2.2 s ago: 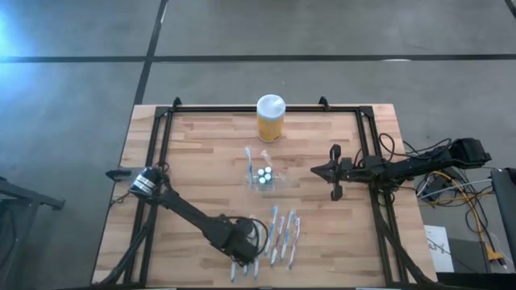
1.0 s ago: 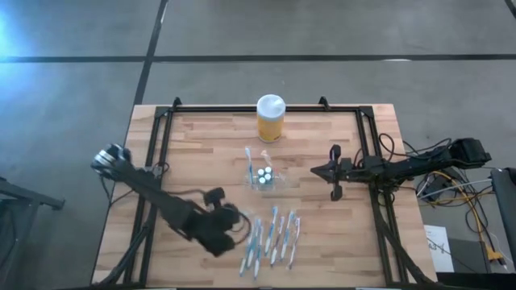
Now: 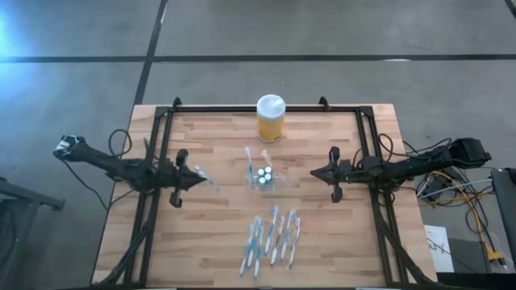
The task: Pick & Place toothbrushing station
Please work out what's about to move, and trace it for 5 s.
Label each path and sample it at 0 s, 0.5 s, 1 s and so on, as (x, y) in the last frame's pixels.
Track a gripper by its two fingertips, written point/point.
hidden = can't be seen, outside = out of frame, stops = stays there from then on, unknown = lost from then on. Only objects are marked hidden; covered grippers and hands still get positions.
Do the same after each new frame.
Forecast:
blue wrapped toothbrush: (208, 179) (209, 173) (226, 165) (242, 162) (245, 164) (244, 166) stops
robot's left gripper: (204, 177)/(204, 177) (207, 171)/(207, 171) (222, 160)/(222, 160) (241, 157)/(241, 157) (249, 161)/(249, 161) (251, 165)/(251, 165) (250, 165)/(251, 167) (243, 164)/(244, 169) (220, 168)/(220, 174) (208, 174)/(208, 175) (208, 176)/(208, 176)
robot's right gripper: (310, 172)/(310, 172) (312, 169)/(312, 169) (308, 167)/(308, 167) (308, 168)/(308, 168) (308, 168)/(308, 168) (308, 168)/(308, 168) (307, 169)/(307, 169) (307, 169)/(307, 169) (306, 172)/(306, 172) (304, 175)/(304, 175) (305, 188)/(305, 188)

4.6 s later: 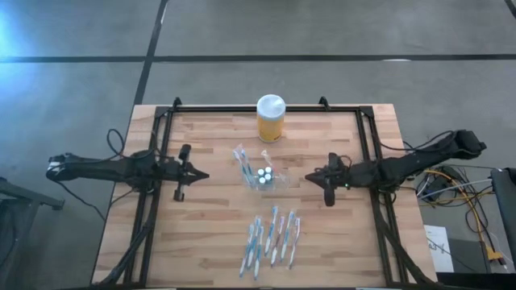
pink wrapped toothbrush: (294, 243) (294, 243) (294, 243) (294, 243) (294, 243) (294, 243) (294, 242) hidden hidden (262, 192) (267, 182)
robot's left gripper: (208, 175)/(208, 175) (208, 177)/(208, 177) (208, 181)/(208, 182) (208, 183)/(208, 184) (207, 186)/(207, 186) stops
robot's right gripper: (305, 177)/(305, 177) (302, 193)/(302, 193) (291, 214)/(291, 214) (268, 236)/(271, 231) (287, 238)/(295, 233) (294, 237)/(302, 232) (295, 237)/(301, 233) (300, 233)/(300, 233) (285, 192)/(286, 192) (264, 185)/(264, 185) (268, 174)/(268, 174)

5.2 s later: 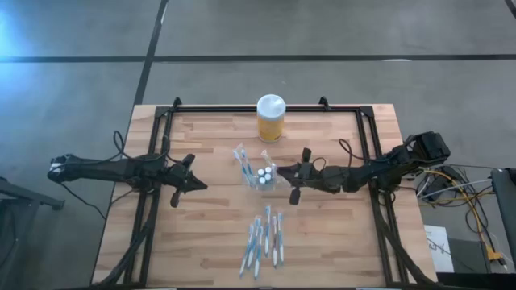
blue wrapped toothbrush: (247, 250) (247, 250) (247, 250) (247, 250) (247, 250) (247, 250) (247, 250) (247, 250) (246, 249) (237, 244) (229, 241)
robot's left gripper: (207, 187)/(207, 188) (208, 185)/(208, 186) (208, 185)/(208, 186) (209, 179)/(209, 179) (209, 180)/(209, 180) (209, 177)/(209, 177) (217, 180)/(217, 180) (238, 221)/(239, 222) (246, 239)/(251, 249) (235, 235)/(240, 246) (232, 232)/(237, 242)
robot's right gripper: (275, 168)/(275, 168) (279, 167)/(279, 166) (277, 167)/(278, 166) (276, 168)/(279, 163) (291, 171)/(293, 164) (315, 174)/(315, 174) stops

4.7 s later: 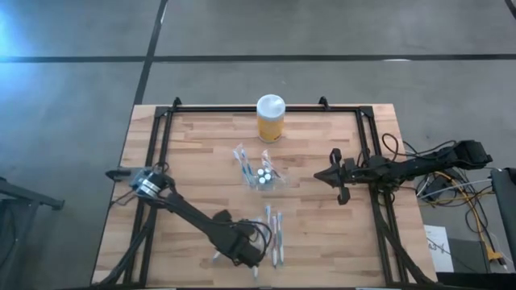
blue wrapped toothbrush: (230, 241) (229, 241) (229, 241) hidden hidden hidden hidden (224, 168) (238, 168) (250, 168) (249, 170)
robot's left gripper: (231, 232)/(236, 243) (233, 230)/(239, 241) (235, 223)/(241, 233) (236, 227)/(240, 234) (241, 222)/(241, 223) (226, 197)/(226, 197) (208, 179)/(208, 179) (220, 166)/(220, 166) (242, 162)/(242, 162) (251, 160)/(251, 160) (253, 164)/(253, 164)

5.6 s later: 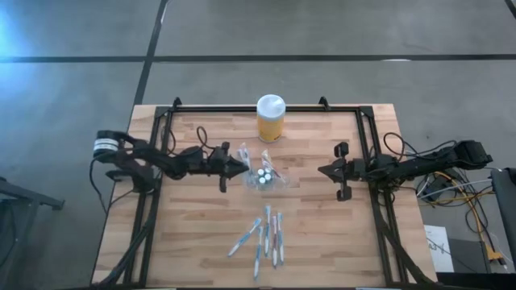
robot's left gripper: (249, 165)/(249, 167) (243, 162)/(243, 166) (233, 158)/(234, 161) (236, 164)/(237, 168) (224, 168)/(224, 172) (200, 169)/(200, 169) (201, 163)/(201, 164) (202, 164)/(201, 165) (201, 168)/(201, 168) stops
robot's right gripper: (319, 169)/(319, 169) (319, 169)/(319, 169) (319, 168)/(319, 168) (320, 168)/(320, 168) (319, 168)/(319, 168) (317, 167)/(317, 167) (309, 168)/(309, 168) (295, 207)/(295, 206) (276, 230)/(283, 223) (279, 230)/(286, 223) (291, 225)/(294, 221)

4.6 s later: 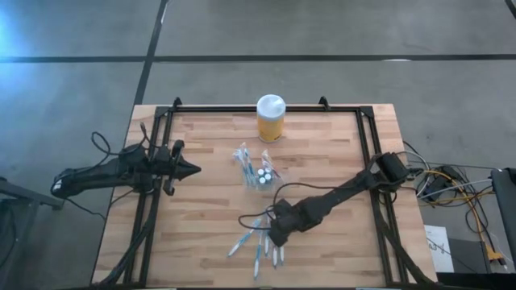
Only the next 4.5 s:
blue wrapped toothbrush: (281, 238) (289, 234) (298, 231) hidden (298, 200) (311, 186) (318, 181) (321, 179) (322, 176) (297, 171)
robot's right gripper: (279, 229)/(286, 223) (290, 225)/(293, 221) (291, 223)/(291, 223) (285, 212)/(285, 212) (297, 200)/(297, 200) (317, 178)/(317, 178) (324, 177)/(324, 177) (327, 174)/(327, 174) (331, 171)/(331, 171) (297, 163)/(297, 163)

